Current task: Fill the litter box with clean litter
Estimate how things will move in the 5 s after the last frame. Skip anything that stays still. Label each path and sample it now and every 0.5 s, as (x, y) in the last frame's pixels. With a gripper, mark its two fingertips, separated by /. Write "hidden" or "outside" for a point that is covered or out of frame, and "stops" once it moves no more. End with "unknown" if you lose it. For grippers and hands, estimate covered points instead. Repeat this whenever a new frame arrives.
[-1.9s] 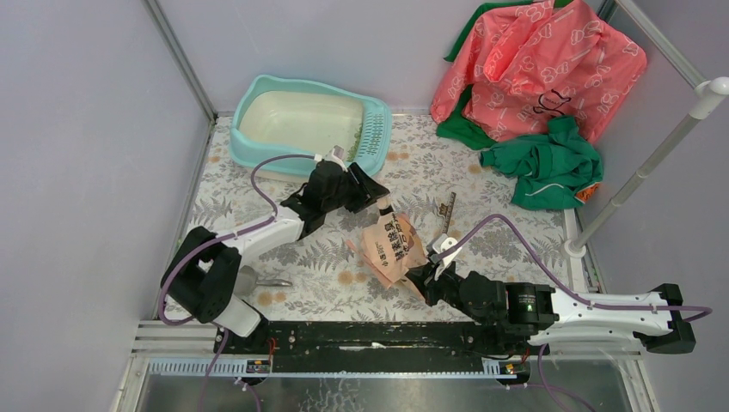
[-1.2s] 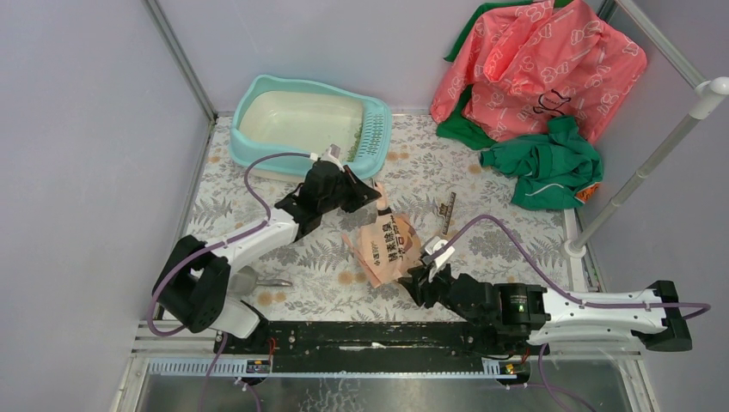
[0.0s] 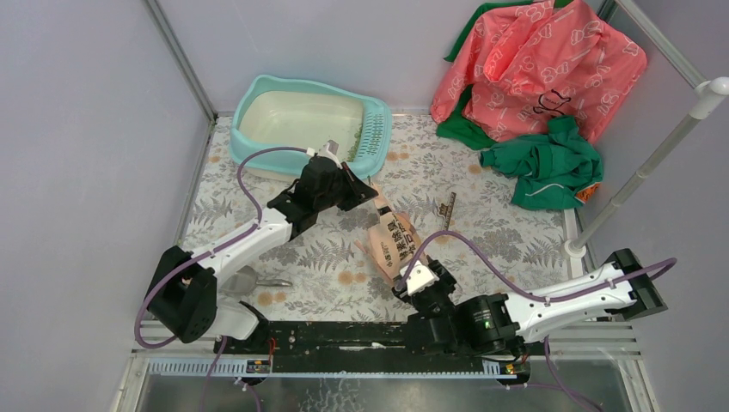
peach litter bag with black print: (394, 244) (396, 240) (389, 248) (381, 256) (378, 261) (376, 263) (380, 256) (388, 237) (399, 218) (392, 237) (383, 255)
robot's left gripper: (375, 192)/(375, 192) (376, 192)/(376, 192) (370, 197)/(370, 197) (361, 201)/(361, 201) (348, 211)/(348, 211) (344, 214)/(344, 214) (342, 214)/(342, 214) (313, 179)/(328, 169) (311, 183)/(326, 173) (309, 199)/(324, 188) (307, 206)/(321, 197)
robot's right gripper: (406, 268)/(426, 255) (426, 257)/(426, 257) (439, 246)/(439, 246) (401, 232)/(418, 221) (355, 246)/(371, 231) (348, 244)/(364, 229) (355, 232)/(355, 232) (378, 205)/(378, 205) (398, 171)/(398, 171) (361, 234)/(366, 227) (359, 250)/(368, 239)

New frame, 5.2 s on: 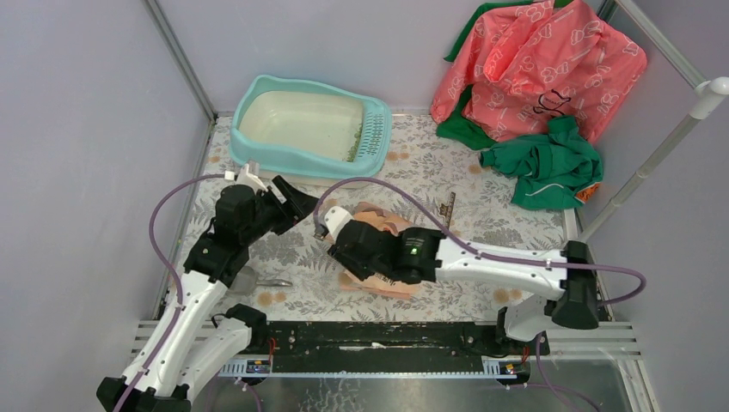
robot's left gripper: (303, 212)/(320, 200) (299, 225)/(320, 210) (298, 225)/(319, 210) (299, 225)/(319, 210) (299, 226)/(320, 210) (299, 226)/(320, 210) (299, 225)/(320, 210) (299, 226)/(320, 211) (300, 227)/(321, 212) (304, 233)/(324, 218) (305, 232)/(325, 217)
robot's right gripper: (351, 261)/(360, 248) (349, 244)/(355, 236) (347, 243)/(353, 235) (346, 247)/(352, 238) (346, 247)/(352, 239) (347, 249)/(351, 242) (350, 244)/(353, 240) (352, 240)/(356, 235) (355, 238)/(359, 232) (358, 234)/(363, 229) (360, 233)/(365, 227)

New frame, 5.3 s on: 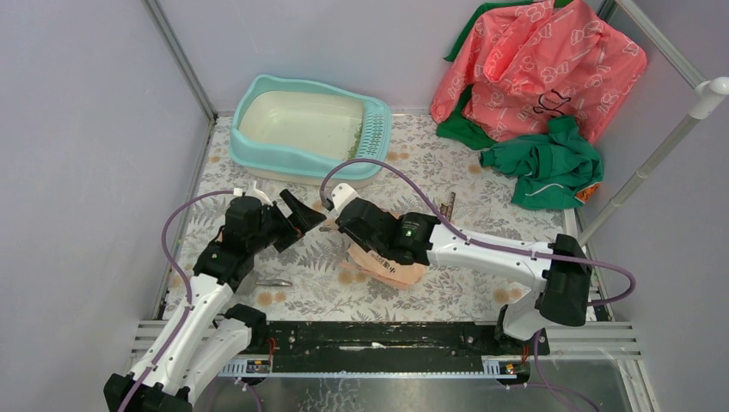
peach litter bag with black print: (384, 249) (384, 249) (384, 249) (384, 250) (385, 251) (385, 252) (379, 241) (372, 231) (366, 221) (363, 211) (383, 220)
robot's left gripper: (305, 232)/(325, 217) (305, 233)/(325, 217) (305, 234)/(325, 219) (305, 235)/(325, 220) (306, 236)/(325, 221) (306, 235)/(326, 220) (302, 234)/(322, 219) (288, 229)/(306, 212) (295, 231)/(311, 215) (298, 230)/(314, 214) (289, 228)/(307, 213)
robot's right gripper: (359, 230)/(364, 224) (355, 227)/(360, 221) (356, 225)/(360, 220) (356, 216)/(360, 212) (358, 218)/(362, 213) (356, 222)/(360, 215) (354, 231)/(360, 222) (361, 226)/(361, 226) (367, 175)/(367, 175) (363, 159)/(363, 159) (374, 172)/(374, 172)

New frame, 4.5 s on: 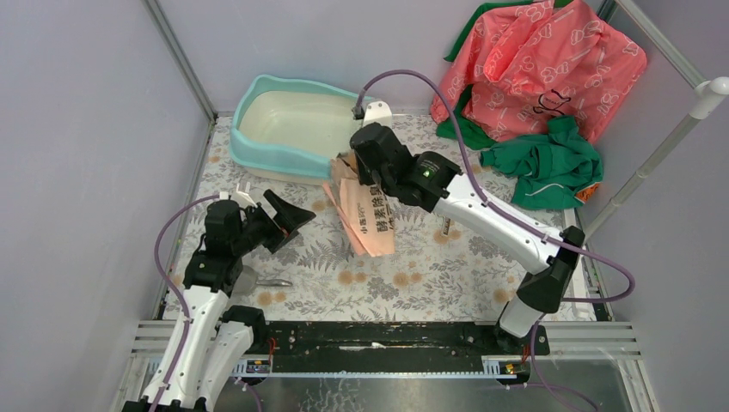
peach litter bag with black print: (363, 211) (382, 220) (360, 225) (394, 235) (405, 244) (411, 246) (410, 239) (409, 232) (408, 210) stops
robot's left gripper: (298, 230)/(314, 214) (287, 227)/(306, 212) (278, 229)/(299, 213) (285, 233)/(303, 217) (326, 252)/(348, 242) (357, 269)/(372, 265) (358, 273)/(366, 270) (356, 256)/(364, 252) (366, 212)/(374, 209) (360, 212)/(368, 209) (358, 219)/(366, 216)
robot's right gripper: (364, 162)/(364, 162) (372, 172)/(372, 172) (379, 194)/(379, 194) (421, 224)/(421, 224) (439, 241)/(439, 241) (436, 250)/(436, 250) (431, 239)/(431, 239) (433, 237)/(433, 237) (422, 227)/(431, 234) (435, 213)/(449, 216) (432, 188)/(446, 191)

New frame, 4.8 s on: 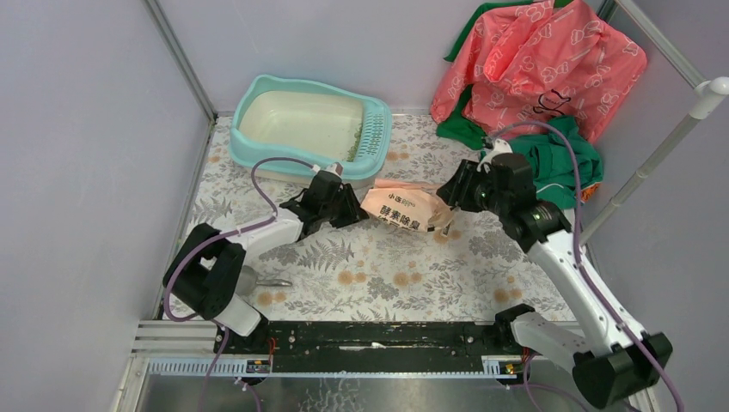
peach litter bag with black print: (409, 206) (409, 206) (411, 209) (412, 212) (411, 217) (409, 218) (407, 219) (405, 220) stops
robot's left gripper: (358, 218)/(366, 215) (357, 224)/(365, 221) (374, 238)/(382, 236) (371, 238)/(379, 235) (364, 241)/(372, 238) (363, 239)/(371, 236) (353, 225)/(368, 219) (356, 215)/(381, 207) (368, 224)/(391, 216) (380, 225)/(389, 222) (379, 224)/(379, 224)
robot's right gripper: (438, 191)/(451, 194) (439, 169)/(452, 175) (419, 173)/(427, 178) (402, 187)/(409, 190) (394, 218)/(401, 219) (398, 248)/(405, 246) (408, 244)/(415, 243) (408, 243)/(415, 242) (408, 243)/(415, 242) (409, 242)/(416, 241) (426, 229)/(433, 228)

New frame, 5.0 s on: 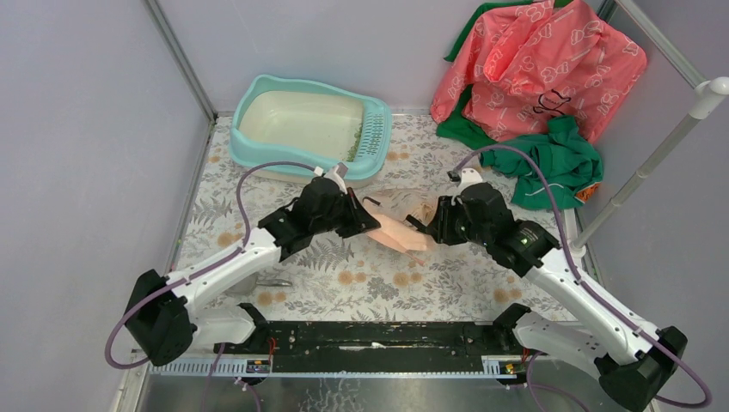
peach litter bag with black print: (400, 221) (396, 224) (393, 225) (392, 225) (391, 226) (389, 226) (387, 226) (383, 230) (375, 232) (366, 231) (355, 220)
robot's left gripper: (379, 224)/(379, 224) (374, 227)/(374, 227) (370, 228)/(370, 228) (369, 228)/(369, 228) (366, 227)/(369, 225) (367, 229)/(371, 227) (365, 229)/(365, 229) (363, 227)/(363, 227) (359, 222)/(359, 222) (355, 222)/(355, 222) (343, 212)/(343, 212)
robot's right gripper: (427, 228)/(434, 227) (434, 228)/(440, 227) (431, 223)/(438, 222) (425, 224)/(433, 222) (414, 220)/(421, 218) (411, 223)/(419, 221) (411, 226)/(424, 222) (408, 225)/(419, 222) (398, 227)/(408, 223) (395, 215)/(404, 214) (388, 197)/(397, 197)

